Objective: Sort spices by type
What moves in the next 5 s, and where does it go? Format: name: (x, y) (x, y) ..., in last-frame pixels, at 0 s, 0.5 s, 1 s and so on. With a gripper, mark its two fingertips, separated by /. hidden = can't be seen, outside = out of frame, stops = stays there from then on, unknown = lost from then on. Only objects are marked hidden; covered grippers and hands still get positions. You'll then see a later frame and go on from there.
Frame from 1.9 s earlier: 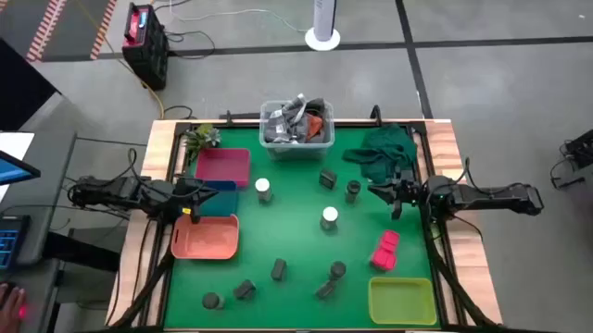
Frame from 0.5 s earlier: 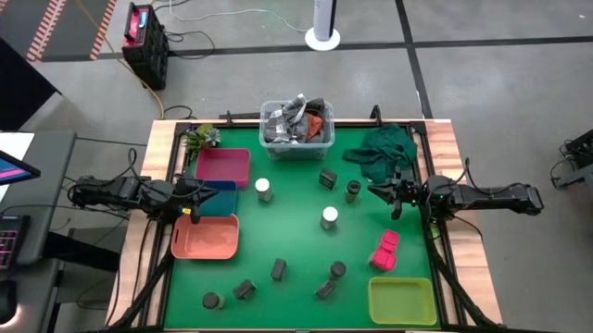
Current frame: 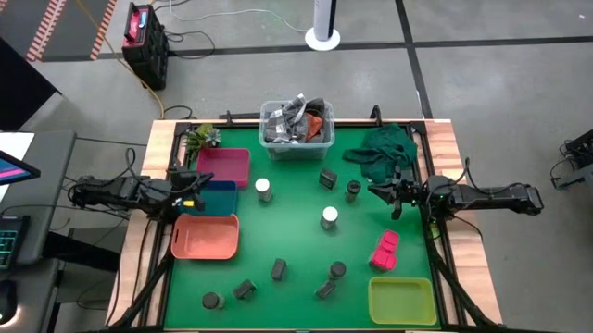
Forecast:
black-lidded spice jar: (352, 191) (352, 191) (352, 191) (352, 191) (352, 191) (352, 191) (352, 191) (352, 191) (337, 184) (318, 175) (299, 166)
robot's left gripper: (214, 174)/(214, 174) (215, 171)/(215, 171) (211, 159)/(211, 159) (207, 154)/(207, 154) (207, 154)/(207, 154) (206, 143)/(208, 146) (212, 143)/(218, 148) (214, 142)/(221, 148) (215, 144)/(221, 150) (215, 144)/(221, 150) (213, 152)/(219, 158)
robot's right gripper: (368, 187)/(368, 186) (368, 185)/(368, 183) (382, 160)/(381, 159) (367, 156)/(368, 155) (364, 176)/(366, 172) (360, 191)/(366, 173) (353, 193)/(358, 176) (351, 199)/(355, 183) (348, 196)/(351, 185) (337, 187)/(340, 175) (303, 169)/(305, 155)

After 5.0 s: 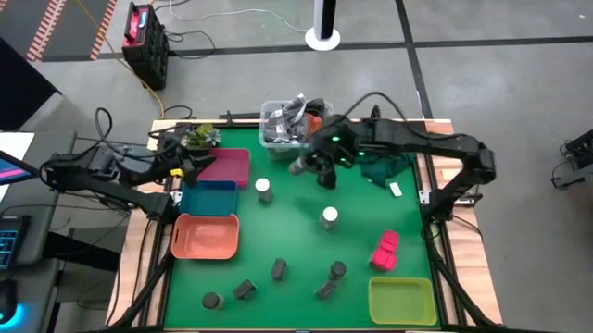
black-lidded spice jar: (299, 166) (288, 160) (276, 154) (267, 156) (266, 159) (266, 159) (244, 151) (228, 151) (230, 151) (232, 152) (237, 154)
robot's left gripper: (213, 152)/(219, 158) (234, 161)/(243, 171) (249, 153)/(259, 169) (261, 147)/(271, 165) (267, 150)/(275, 163) (267, 153)/(272, 161) (241, 150)/(247, 157) (227, 152)/(234, 155) (225, 153)/(232, 156) (230, 151)/(238, 154) (234, 149)/(242, 151)
robot's right gripper: (303, 169)/(305, 155) (274, 161)/(278, 148) (272, 155)/(278, 145) (269, 156)/(276, 147) (270, 158)/(276, 149) (266, 158)/(274, 145) (287, 137)/(298, 120) (290, 147)/(300, 129) (292, 153)/(302, 134) stops

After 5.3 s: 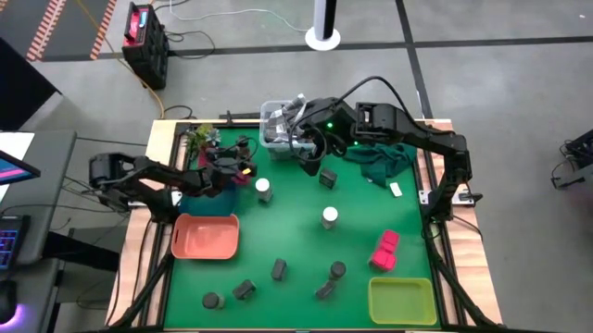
robot's left gripper: (237, 145)/(248, 149) (235, 148)/(248, 152) (232, 143)/(245, 149) (253, 170)/(259, 181) (261, 189)/(264, 201) (212, 264)/(204, 280) (206, 297)/(200, 314) (212, 292)/(210, 311) stops
robot's right gripper: (291, 155)/(302, 136) (291, 156)/(302, 137) (291, 156)/(302, 137) (311, 165)/(319, 144) (328, 170)/(336, 150) (338, 163)/(348, 144) (338, 159)/(347, 139) stops

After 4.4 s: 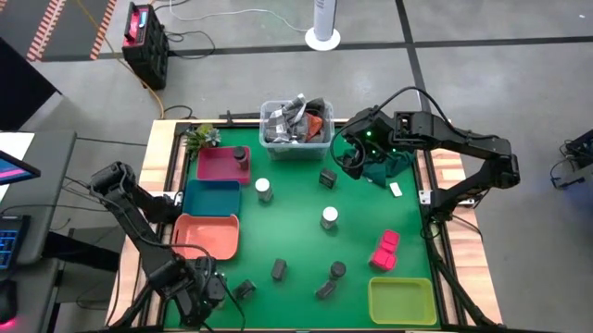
black-lidded spice jar: (213, 302) (211, 297) (209, 293) (208, 289) (213, 240) (219, 183) (221, 158) (225, 160) (227, 163) (227, 163) hidden
robot's left gripper: (215, 288)/(209, 311) (215, 291)/(208, 313) (212, 295)/(208, 309) (202, 279)/(200, 293) (208, 238)/(210, 251) (208, 175)/(217, 184) (214, 154)/(222, 163) (221, 158)/(227, 166) (222, 152)/(230, 164) (228, 142)/(236, 156) (239, 192)/(243, 208)
robot's right gripper: (336, 158)/(345, 138) (334, 157)/(344, 137) (334, 156)/(344, 137) (332, 155)/(342, 135) (332, 155)/(342, 136) (325, 154)/(336, 135) (323, 159)/(334, 140) (322, 163)/(333, 145) (323, 167)/(334, 149) (324, 164)/(335, 146) (326, 161)/(335, 142)

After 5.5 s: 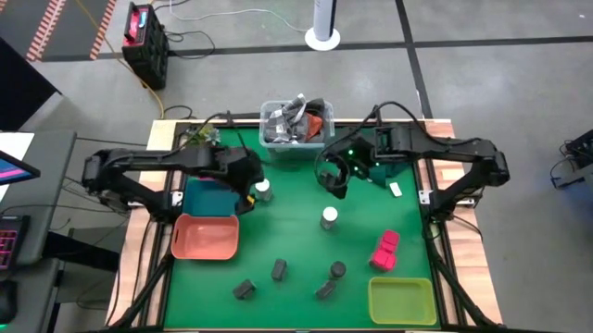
white-lidded spice jar: (263, 190) (263, 190) (263, 190) (262, 189) (244, 187) (209, 190) (196, 196) stops
robot's left gripper: (255, 184)/(257, 200) (262, 179)/(263, 194) (266, 181)/(266, 196) (263, 185)/(264, 195) (246, 178)/(248, 189) (202, 184)/(207, 194) (198, 191)/(204, 200) (202, 180)/(211, 194) (263, 178)/(266, 195) (315, 191)/(314, 208) (334, 207)/(332, 224)
robot's right gripper: (318, 180)/(325, 160) (321, 190)/(330, 170) (321, 187)/(330, 168) (321, 187)/(330, 167) (321, 180)/(330, 160) (317, 172)/(326, 152) (316, 173)/(325, 153) (317, 173)/(326, 153) (342, 172)/(352, 154) (357, 178)/(368, 161) (381, 185)/(395, 169)

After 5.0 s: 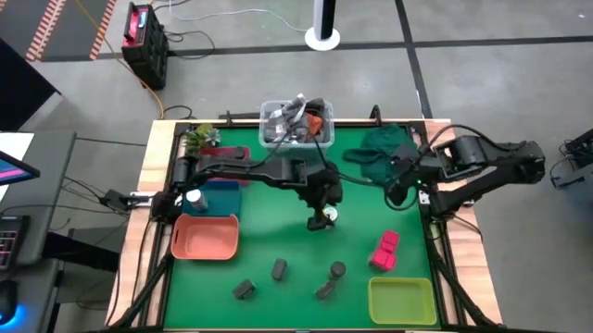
white-lidded spice jar: (329, 218) (329, 218) (330, 213) (313, 191) (282, 179) (260, 182) (238, 186) (224, 190) (223, 197) stops
robot's left gripper: (334, 207)/(332, 224) (336, 205)/(335, 222) (332, 208)/(332, 218) (315, 184)/(316, 195) (283, 167)/(285, 179) (240, 168)/(244, 180) (224, 172)/(230, 182) (224, 181)/(230, 191) (221, 187)/(229, 198) (228, 184)/(235, 198) (236, 235)/(237, 253)
robot's right gripper: (381, 185)/(395, 169) (384, 200)/(397, 181) (385, 198)/(398, 179) (372, 186)/(385, 167) (362, 171)/(375, 153) (357, 164)/(370, 146) (351, 156)/(366, 139) (351, 156)/(366, 140) (351, 156)/(365, 140) (351, 157)/(364, 141) (342, 160)/(354, 142)

